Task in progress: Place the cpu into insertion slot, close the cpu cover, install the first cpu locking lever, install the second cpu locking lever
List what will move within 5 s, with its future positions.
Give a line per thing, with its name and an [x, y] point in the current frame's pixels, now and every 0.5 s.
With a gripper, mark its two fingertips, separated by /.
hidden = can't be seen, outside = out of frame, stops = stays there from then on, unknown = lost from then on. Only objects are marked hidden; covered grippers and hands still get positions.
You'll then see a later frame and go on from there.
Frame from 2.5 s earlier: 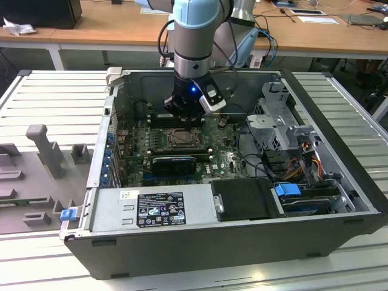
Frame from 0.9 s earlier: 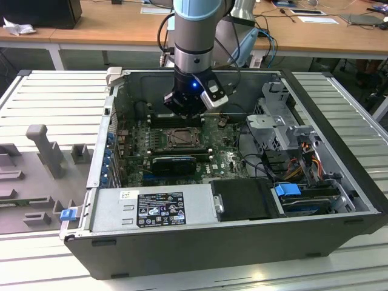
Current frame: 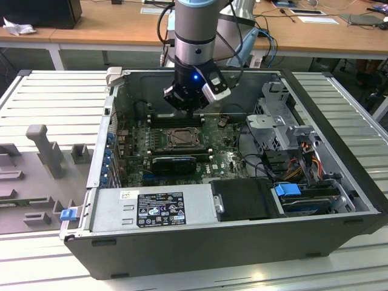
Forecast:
gripper: [189, 127]/[189, 127] [190, 134]/[190, 134] [191, 140]/[190, 140] [191, 143]/[191, 143] [189, 145]/[189, 146] [180, 149]/[180, 149] [177, 151]/[177, 151] [175, 154]/[175, 154] [173, 156]/[173, 156] [171, 155]/[171, 155] [170, 154]/[170, 154]

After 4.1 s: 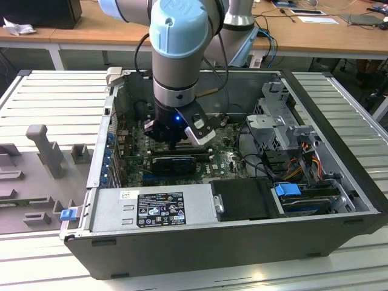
gripper: [173, 156]/[173, 156] [171, 155]/[171, 155] [170, 154]/[170, 154] [170, 155]/[170, 155] [170, 156]/[170, 156] [169, 156]/[169, 156] [168, 156]/[168, 156] [168, 155]/[168, 155] [167, 155]/[167, 155] [167, 155]/[167, 155] [167, 151]/[166, 151]

